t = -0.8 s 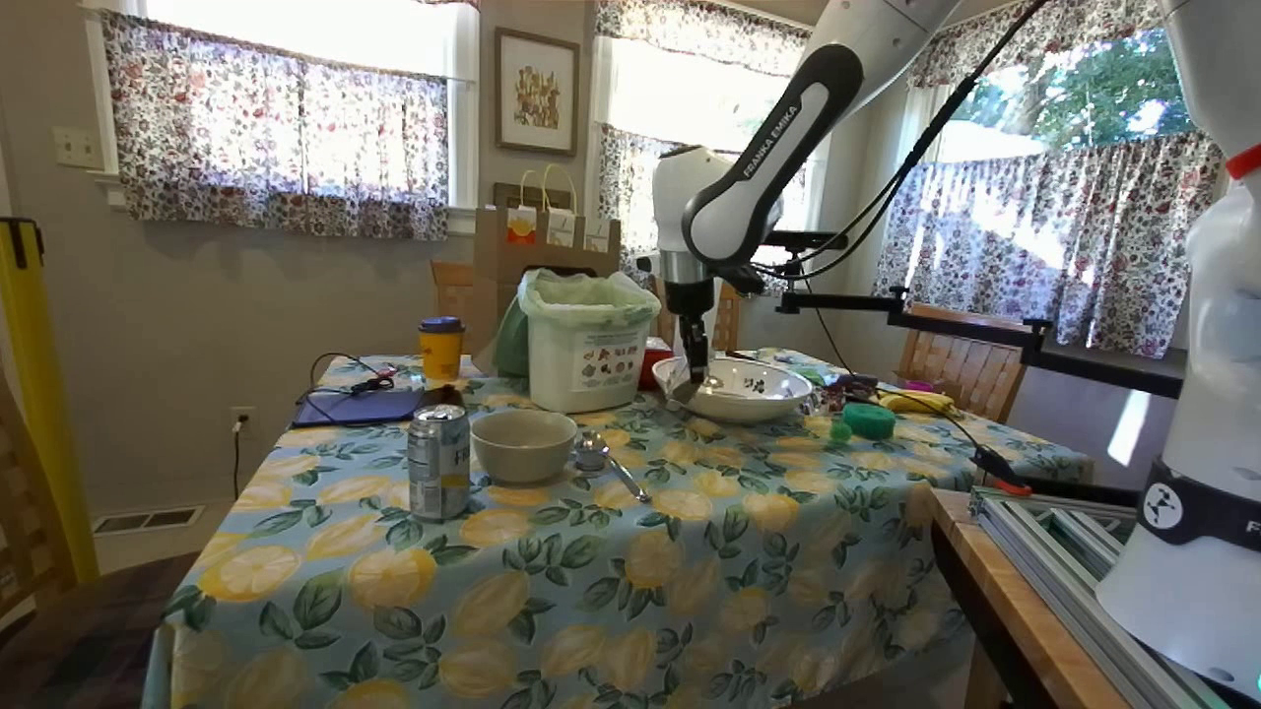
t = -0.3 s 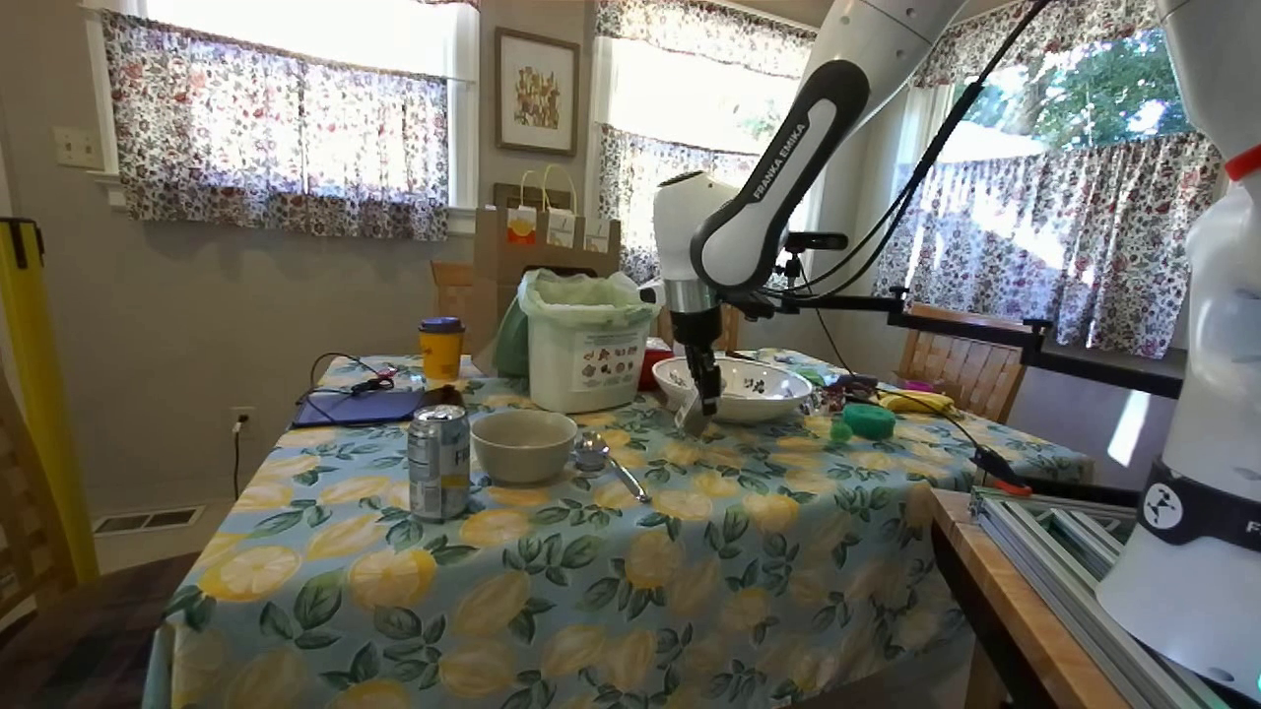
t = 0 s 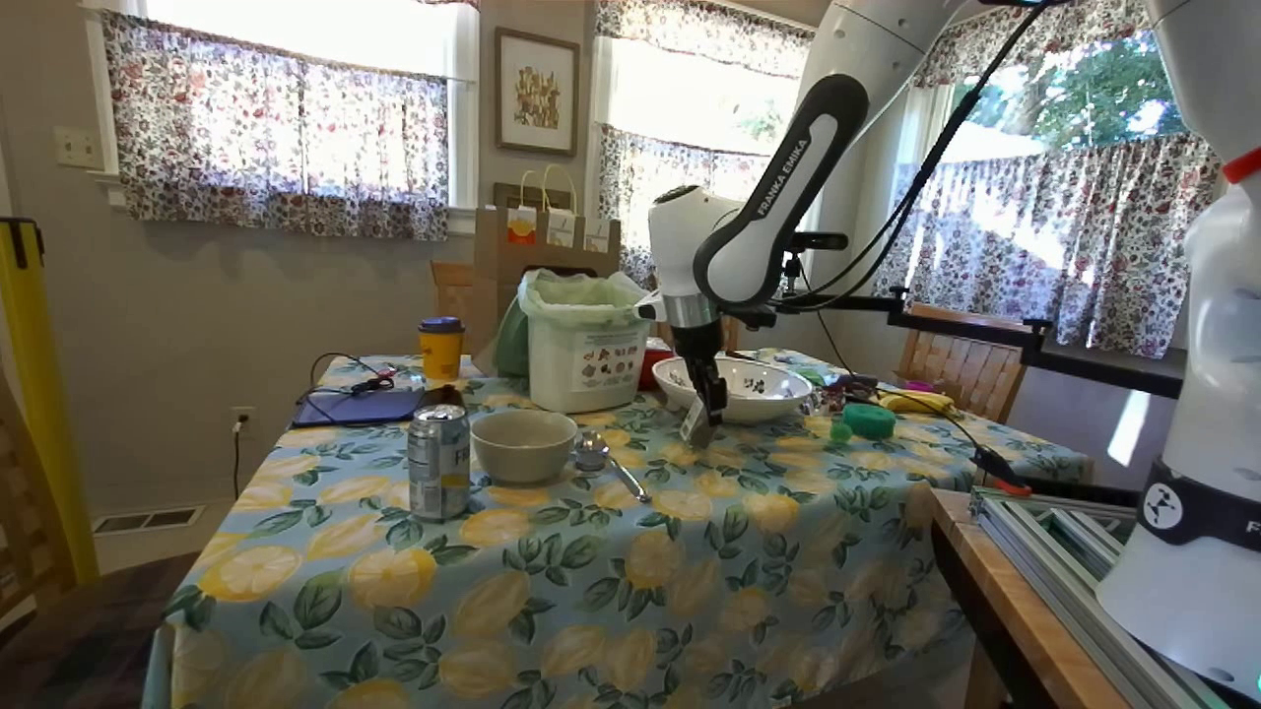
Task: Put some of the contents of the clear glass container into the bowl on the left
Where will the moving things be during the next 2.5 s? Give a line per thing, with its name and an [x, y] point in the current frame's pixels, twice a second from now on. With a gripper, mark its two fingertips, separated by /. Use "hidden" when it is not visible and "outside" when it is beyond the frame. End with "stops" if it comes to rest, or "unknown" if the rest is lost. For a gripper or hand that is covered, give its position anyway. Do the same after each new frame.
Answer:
gripper: [705, 407]/[715, 422] [711, 413]/[722, 427] [715, 414]/[727, 429] [714, 413]/[727, 429] [693, 379]/[710, 407] [694, 302]/[694, 320]

